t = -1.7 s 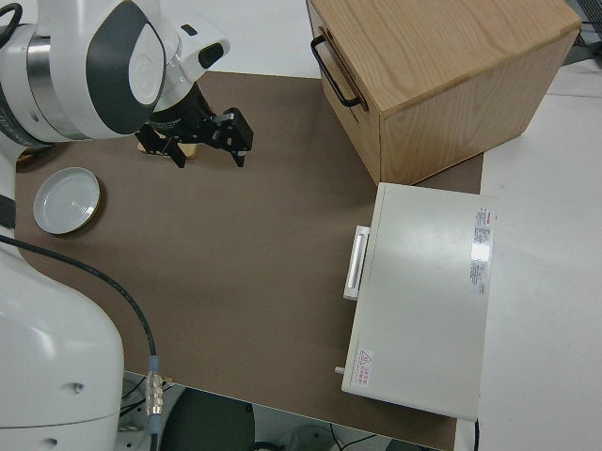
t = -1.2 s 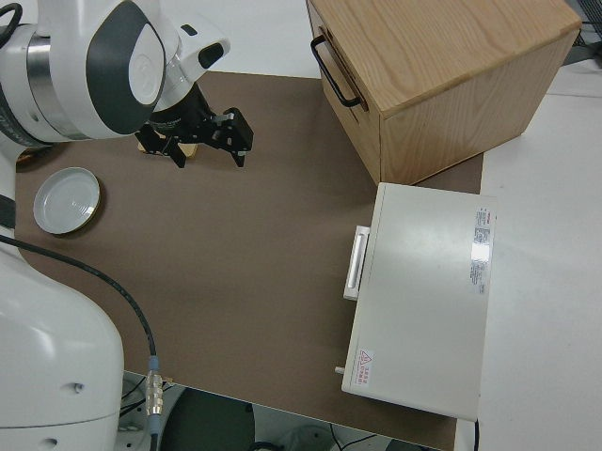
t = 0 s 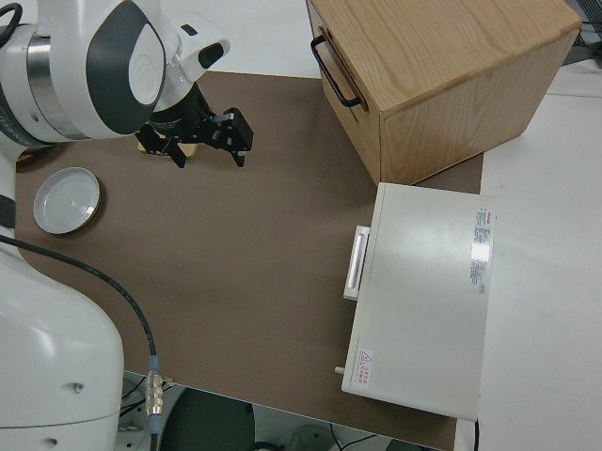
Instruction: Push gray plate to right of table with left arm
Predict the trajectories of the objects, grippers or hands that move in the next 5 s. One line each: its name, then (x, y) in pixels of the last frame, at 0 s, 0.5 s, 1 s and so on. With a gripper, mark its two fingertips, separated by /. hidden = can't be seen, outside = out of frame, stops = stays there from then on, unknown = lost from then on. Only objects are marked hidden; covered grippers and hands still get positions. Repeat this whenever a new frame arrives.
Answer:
left gripper: outside outside outside outside (24, 211)/(13, 220) (31, 211)/(20, 219) (41, 211)/(31, 218) (43, 213)/(35, 219) (41, 217)/(36, 221) stops

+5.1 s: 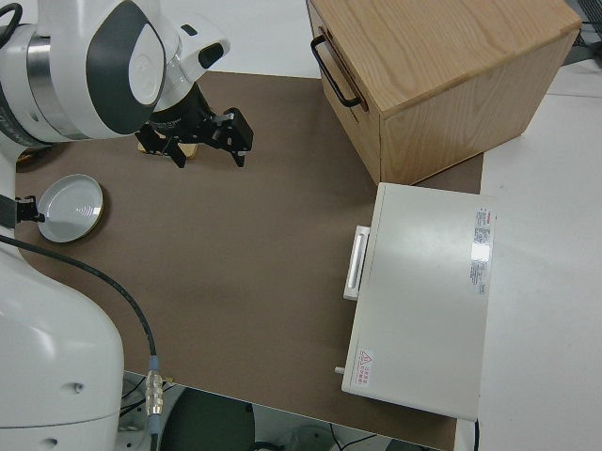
gray plate: (71, 208) (95, 212) (118, 216) (140, 220) (166, 226) (191, 232) (217, 239) (232, 243) (243, 246) (252, 248) (254, 249)
left gripper: (44, 218)/(41, 221) (68, 224)/(65, 227) (90, 230)/(88, 233) (113, 236)/(110, 238) (138, 243)/(135, 245) (163, 250)/(160, 252) (188, 256)/(184, 258) (203, 261)/(200, 263) (214, 264)/(211, 266) (224, 266)/(220, 268) (217, 248)/(214, 253)

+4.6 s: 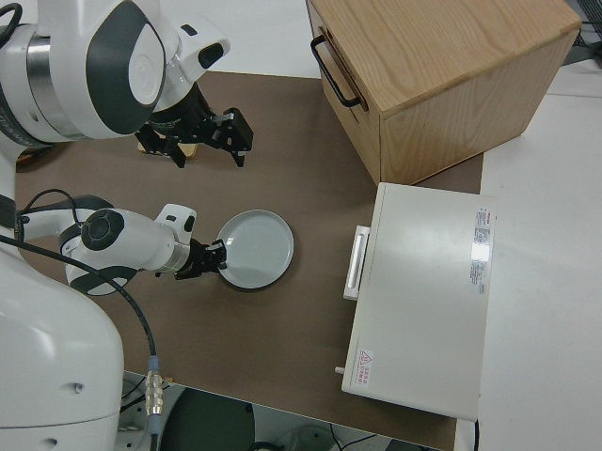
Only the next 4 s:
left gripper: (226, 266)/(222, 269) (215, 243)/(211, 249) (203, 220)/(201, 228) (192, 197)/(190, 208) (177, 172)/(177, 186) (162, 147)/(163, 164) (151, 128)/(153, 147) (144, 120)/(146, 139) (139, 114)/(141, 133)

